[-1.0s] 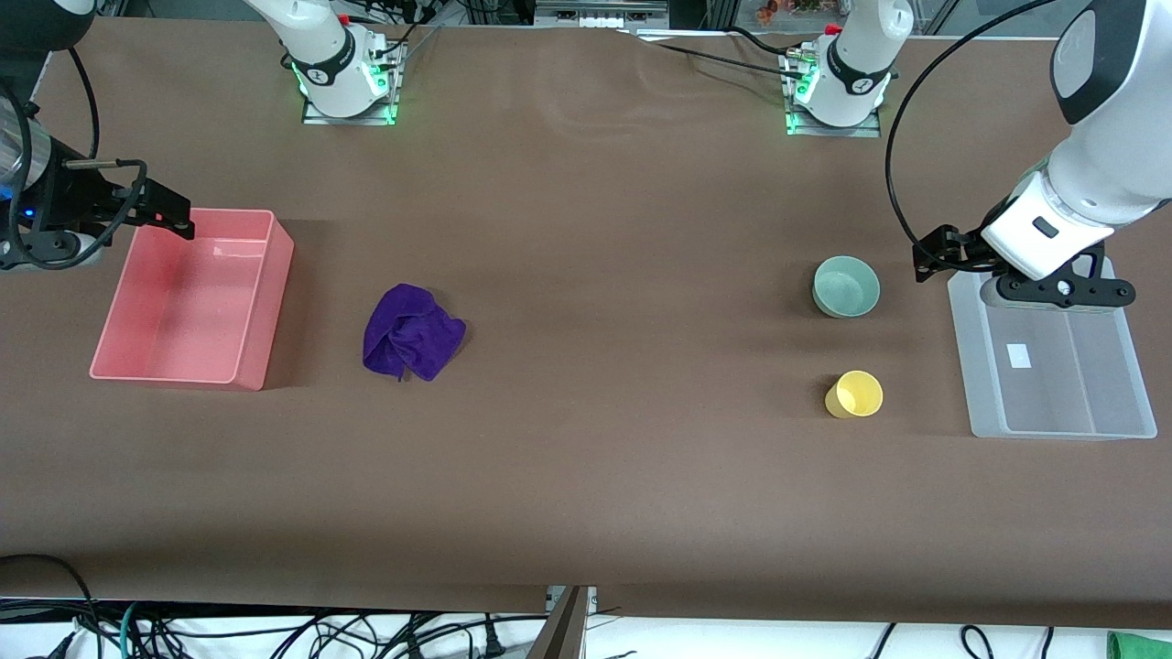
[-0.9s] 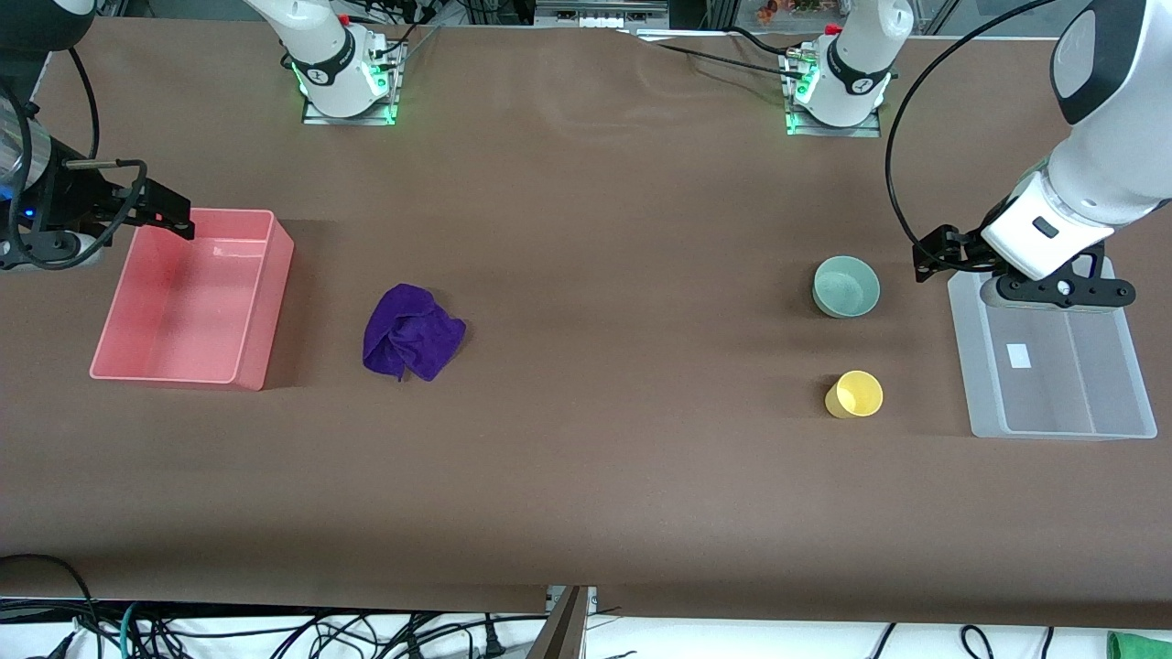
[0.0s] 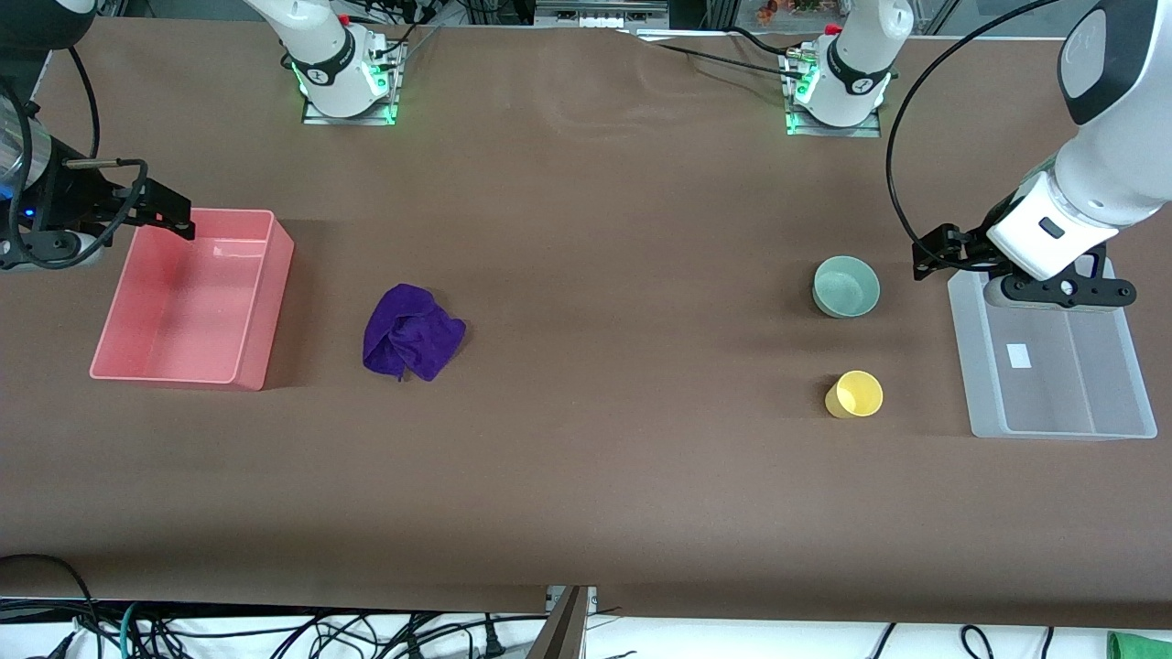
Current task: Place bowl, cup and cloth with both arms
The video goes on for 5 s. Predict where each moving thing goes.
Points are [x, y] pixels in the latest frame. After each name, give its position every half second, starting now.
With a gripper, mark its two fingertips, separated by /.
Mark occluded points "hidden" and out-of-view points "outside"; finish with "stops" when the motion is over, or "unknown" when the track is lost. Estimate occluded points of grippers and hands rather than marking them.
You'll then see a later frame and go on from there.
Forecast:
purple cloth: [412, 333] [412, 333] [412, 333] [412, 333] [412, 333] [412, 333] [412, 333] [410, 332] [385, 325] [328, 307] [242, 286]
green bowl: [846, 287] [846, 287] [846, 287] [846, 287] [846, 287] [846, 287] [846, 287] [846, 287] [881, 287] [976, 287] [1013, 298]
robot's left gripper: [918, 272]/[986, 277] [917, 272]/[985, 276] [910, 270]/[978, 275] [908, 270]/[976, 275] [897, 265]/[964, 271] [887, 273]/[934, 302] [859, 293]/[895, 328] [845, 296]/[868, 324] [860, 317]/[861, 318] [975, 314]/[976, 316] [1052, 334]/[1053, 335]
robot's right gripper: [113, 239]/[188, 233] [113, 239]/[188, 233] [113, 239]/[188, 233] [114, 239]/[189, 233] [176, 286]/[243, 277] [309, 340]/[365, 330] [355, 341]/[405, 335] [370, 335]/[414, 330] [386, 336]/[395, 335] [328, 317]/[331, 317] [168, 273]/[171, 272]

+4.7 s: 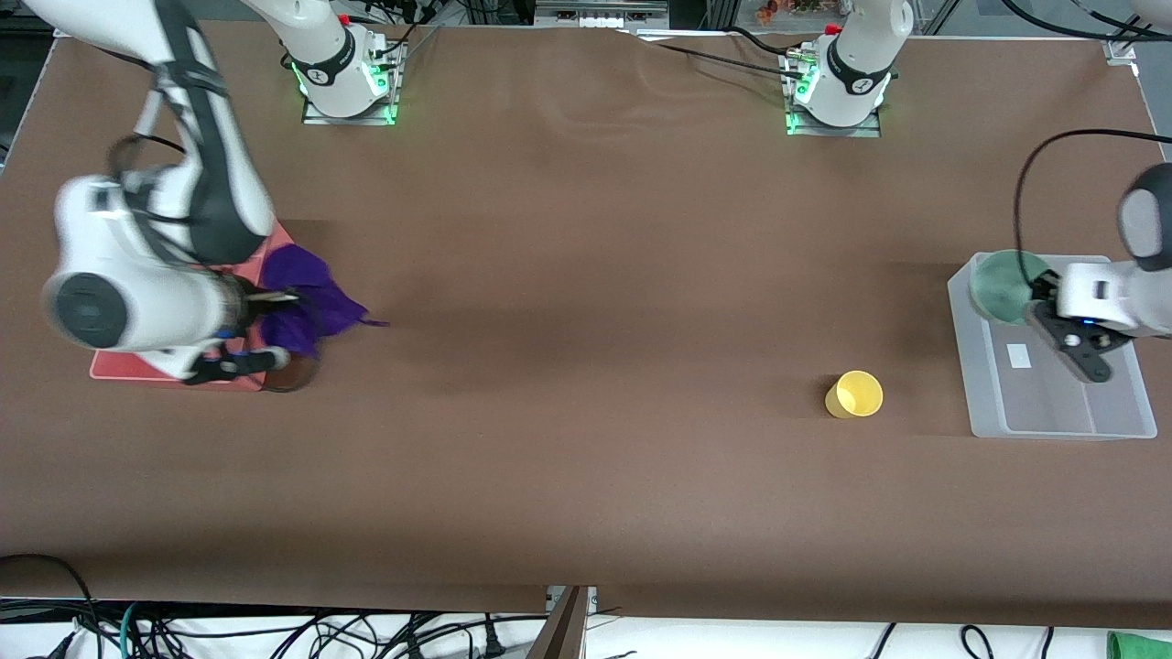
purple cloth: [308, 300] [206, 279] [125, 263] [183, 288] [211, 309] stops
green bowl: [1009, 287] [1015, 304] [1020, 319] [1022, 320] hidden hidden hidden hidden [1022, 320] stops
yellow cup: [853, 394] [853, 394] [853, 394] [853, 394] [853, 394] [853, 394] [892, 399] [992, 346] [1044, 311] [1023, 312] [1022, 313]
robot's left gripper: [1030, 316]/[1031, 318] [1041, 340]/[1042, 341] [1045, 345]/[1070, 370] [976, 360]/[1025, 381] [873, 401]/[920, 406] [856, 401]/[873, 403] [901, 406]/[903, 407] [1059, 330]/[1062, 331] [1050, 318]/[1052, 319] [1033, 323]/[1073, 342] [978, 304]/[1045, 326]
robot's right gripper: [277, 301]/[281, 300] [127, 265]/[131, 264] [100, 265]/[103, 264] [134, 283]/[153, 279] [110, 310]/[169, 289] [54, 296]/[131, 267] [104, 246]/[176, 232] [102, 247]/[176, 234] stops

